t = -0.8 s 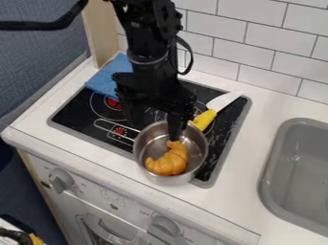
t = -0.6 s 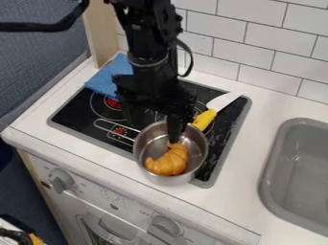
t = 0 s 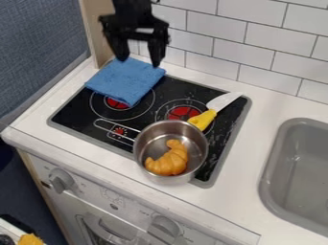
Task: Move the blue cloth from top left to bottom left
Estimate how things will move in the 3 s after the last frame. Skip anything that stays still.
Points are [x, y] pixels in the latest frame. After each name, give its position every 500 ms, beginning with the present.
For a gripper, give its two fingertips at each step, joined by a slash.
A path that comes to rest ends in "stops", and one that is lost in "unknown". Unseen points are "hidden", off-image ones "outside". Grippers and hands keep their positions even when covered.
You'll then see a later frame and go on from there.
blue cloth: [126, 80] [126, 81] [124, 81] [121, 84] [99, 100] [79, 114] [77, 116]
black robot gripper: [122, 60]/[156, 66] [123, 63]/[150, 72] [115, 72]/[140, 81] [108, 79]/[133, 88] [86, 95]/[111, 105] [64, 109]/[89, 121] [62, 110]/[88, 122]

